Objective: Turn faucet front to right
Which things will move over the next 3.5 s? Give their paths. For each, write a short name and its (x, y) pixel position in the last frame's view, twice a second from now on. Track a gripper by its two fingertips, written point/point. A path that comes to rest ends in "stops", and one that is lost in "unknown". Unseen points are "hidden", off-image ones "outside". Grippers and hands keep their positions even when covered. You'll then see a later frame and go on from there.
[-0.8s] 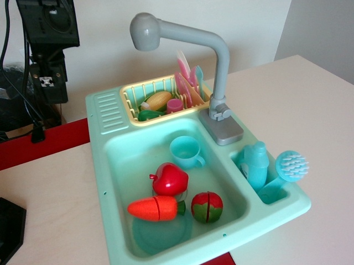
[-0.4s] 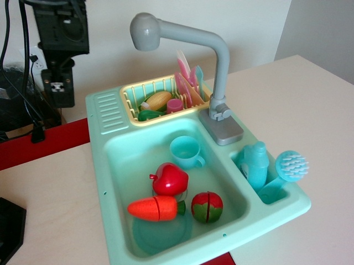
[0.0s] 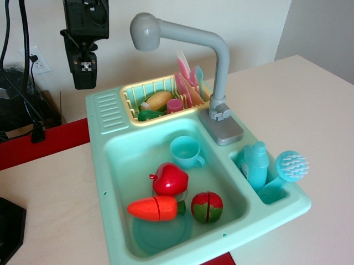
gray toy faucet: (192, 57) (192, 57) (197, 62) (205, 71) (201, 66) stops
black robot gripper: (86, 87)/(80, 72) (114, 93)/(108, 77) (132, 106)/(126, 87) (131, 121)/(127, 97) (118, 105)/(111, 83) (94, 98)/(90, 78) (67, 107)/(68, 86) (58, 108)/(60, 85)

